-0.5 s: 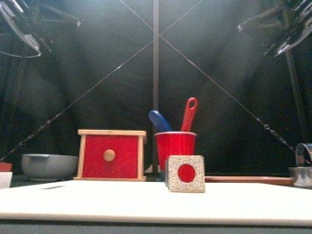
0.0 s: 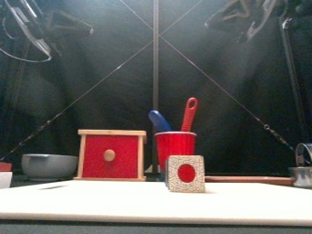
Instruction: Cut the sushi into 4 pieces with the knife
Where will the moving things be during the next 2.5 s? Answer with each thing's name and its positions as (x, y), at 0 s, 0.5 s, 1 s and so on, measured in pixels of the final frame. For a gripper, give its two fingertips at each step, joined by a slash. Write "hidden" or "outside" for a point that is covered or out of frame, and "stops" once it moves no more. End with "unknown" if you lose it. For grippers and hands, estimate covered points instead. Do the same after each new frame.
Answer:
robot's left gripper: (83, 38)/(83, 38) (86, 43)/(86, 43) (85, 44)/(85, 44) (84, 48)/(84, 48) (83, 53)/(83, 53) (82, 56)/(82, 56)
robot's right gripper: (212, 29)/(212, 29) (188, 46)/(188, 47) (184, 68)/(179, 75) (184, 89)/(174, 91) (180, 107)/(171, 105) (181, 115)/(173, 113)

